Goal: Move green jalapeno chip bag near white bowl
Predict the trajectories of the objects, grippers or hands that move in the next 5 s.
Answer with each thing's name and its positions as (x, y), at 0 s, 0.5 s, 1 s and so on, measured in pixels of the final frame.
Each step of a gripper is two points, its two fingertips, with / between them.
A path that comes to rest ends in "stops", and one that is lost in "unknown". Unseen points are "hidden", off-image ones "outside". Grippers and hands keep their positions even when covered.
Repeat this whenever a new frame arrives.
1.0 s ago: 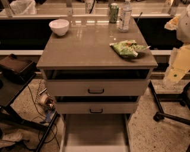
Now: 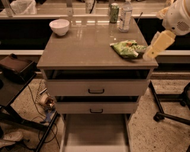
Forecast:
green jalapeno chip bag: (127, 48) (127, 48) (127, 48) (127, 48) (125, 46) (124, 46) (122, 45) (117, 41) (102, 31) (93, 27) (89, 23)
robot gripper with yellow fingers: (147, 59)/(145, 53) (139, 55)/(139, 49) (136, 54)/(136, 48) (131, 55)/(132, 48) (124, 56)/(126, 45) (126, 54)/(126, 46) (126, 52)/(126, 48) (121, 48)/(120, 44) (107, 37)/(107, 33) (98, 32)/(98, 29) (94, 28)/(94, 25)

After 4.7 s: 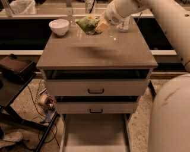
green jalapeno chip bag: (90, 25) (88, 22) (87, 19) (84, 20) (81, 20) (80, 22) (81, 27) (81, 30) stops
robot gripper with yellow fingers: (96, 31)/(95, 27) (93, 27)/(93, 24) (91, 24)/(91, 21) (87, 24)/(87, 21) (83, 24)/(83, 21) (80, 26)/(79, 22) (78, 29)/(77, 25) (76, 32)/(74, 26) (75, 33)/(73, 24) (76, 30)/(74, 20) (90, 15)/(88, 9)

